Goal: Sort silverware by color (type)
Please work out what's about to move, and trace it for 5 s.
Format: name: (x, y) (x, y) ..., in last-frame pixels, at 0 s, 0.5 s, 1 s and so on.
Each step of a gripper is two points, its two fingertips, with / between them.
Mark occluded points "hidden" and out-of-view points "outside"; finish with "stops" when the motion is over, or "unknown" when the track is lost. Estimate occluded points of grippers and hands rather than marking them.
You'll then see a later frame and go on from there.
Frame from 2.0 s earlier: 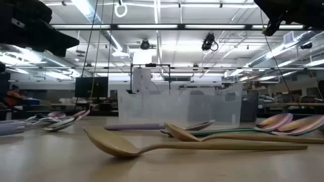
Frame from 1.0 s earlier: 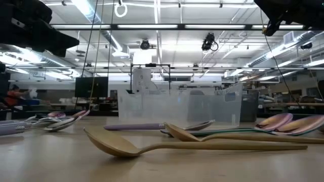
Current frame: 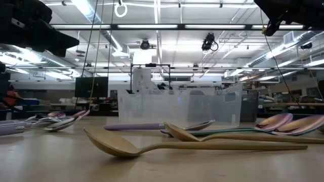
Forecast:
robot's left gripper: (79, 42)/(77, 40) (79, 39)/(77, 38) (80, 19)/(78, 17) outside (99, 6)/(99, 5) (115, 18)/(115, 17) (115, 19)/(116, 18) (115, 20)/(116, 19) (115, 21)/(115, 21) stops
robot's right gripper: outside outside outside (244, 9)/(243, 11) (220, 21)/(220, 23) (206, 36)/(207, 37) (224, 42)/(224, 43) (266, 67)/(264, 68) (293, 86)/(284, 90) (292, 99)/(289, 104) (284, 118)/(287, 125)

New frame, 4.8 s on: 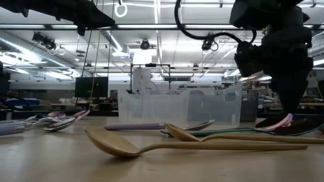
iridescent spoon: (234, 128) (233, 126) (229, 125) (224, 109) (220, 76) (209, 62) (197, 61) (194, 84) (185, 100) (182, 108) (181, 115)
gold spoon: (238, 137) (238, 137) (228, 137) (217, 137) stops
robot's right gripper: (289, 112)/(291, 118) (281, 123)/(284, 130) (275, 123)/(275, 124) (269, 100)/(270, 100) (275, 79)/(276, 79) (251, 60)/(251, 60) (233, 55)/(233, 55) (226, 77)/(227, 77) (213, 81)/(213, 81) (211, 87)/(211, 87) (210, 86)/(210, 88)

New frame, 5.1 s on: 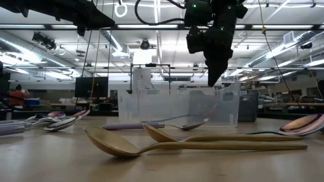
gold spoon: hidden hidden hidden hidden hidden hidden hidden (315, 122) (302, 102) (253, 69) (222, 65)
robot's left gripper: (115, 24)/(115, 23) (114, 28)/(114, 28) (114, 18)/(115, 17) stops
robot's right gripper: (210, 83)/(211, 85) (212, 59)/(211, 63) (241, 57)/(236, 62) (311, 81)/(297, 81) outside/(316, 103) outside/(318, 121) outside outside (303, 104)/(302, 104) (247, 67)/(247, 67) (221, 66)/(221, 66)

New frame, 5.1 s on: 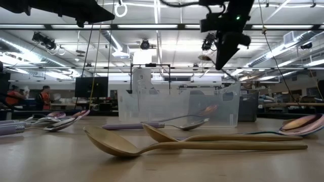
iridescent spoon: (258, 132) (258, 132) (258, 132) (258, 132) (258, 132) (258, 132) (258, 132) (258, 132) (258, 132) (257, 132) (252, 131)
gold spoon: (217, 66) (212, 84) hidden hidden hidden hidden hidden hidden hidden hidden hidden
robot's left gripper: (114, 17)/(115, 16) (114, 18)/(115, 17) (114, 19)/(115, 18) (114, 20)/(115, 19) (114, 21)/(115, 21) (114, 23)/(115, 22) (114, 23)/(115, 23) (114, 26)/(114, 26) stops
robot's right gripper: (218, 70)/(218, 70) (213, 85)/(213, 85) (213, 100)/(213, 100) (215, 116)/(215, 116) (213, 106)/(214, 106) (199, 67)/(201, 71) (211, 50)/(210, 55) (224, 58)/(219, 63) (259, 111)/(248, 111) (266, 133)/(253, 131) (272, 140)/(259, 137)

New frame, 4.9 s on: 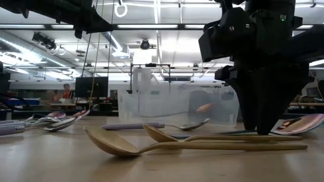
iridescent spoon: (177, 113) (171, 115) (169, 117) stops
iridescent spoon: (252, 130) (252, 131) (252, 131) (252, 131) (252, 131) (252, 131) (252, 131) (250, 130) (249, 130) (241, 112) (233, 93)
clear plastic bin: (178, 105) (174, 105) (172, 105) stops
robot's left gripper: (113, 29)/(114, 28) (113, 29)/(114, 28) (114, 28)/(114, 28) (114, 29)/(114, 28) (114, 29)/(114, 28) (116, 19)/(117, 18) (117, 15)/(117, 14) stops
robot's right gripper: (267, 138)/(255, 135) (264, 133)/(252, 131) (262, 126)/(251, 124) (263, 125)/(252, 124) (263, 125)/(253, 124) (263, 125)/(252, 124) (265, 132)/(254, 130) (256, 122)/(245, 121) (264, 139)/(256, 137) (262, 139)/(262, 139) (248, 104)/(247, 104)

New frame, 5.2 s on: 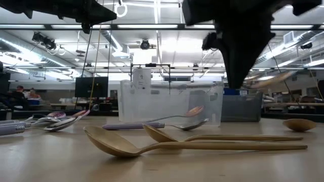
iridescent spoon: (230, 86) (200, 60) (178, 64) (173, 81) (166, 92) (171, 110) (170, 112) (170, 114) stops
robot's left gripper: (117, 16)/(117, 15) (117, 16)/(117, 15) (117, 16)/(117, 15) (117, 17)/(117, 16) (117, 17)/(117, 16) (116, 21)/(116, 20) (102, 56)/(102, 55) (83, 73)/(83, 73) (54, 76)/(54, 75) (16, 94)/(16, 93) (8, 119)/(13, 118)
robot's right gripper: (235, 86)/(235, 86) (208, 62)/(208, 62) (187, 67)/(186, 66) (181, 82)/(181, 82) (175, 94)/(174, 94) (185, 110)/(182, 108) (183, 84)/(177, 81) (175, 55)/(176, 54) (189, 56)/(190, 56) (198, 67)/(196, 66) (216, 80)/(212, 77)

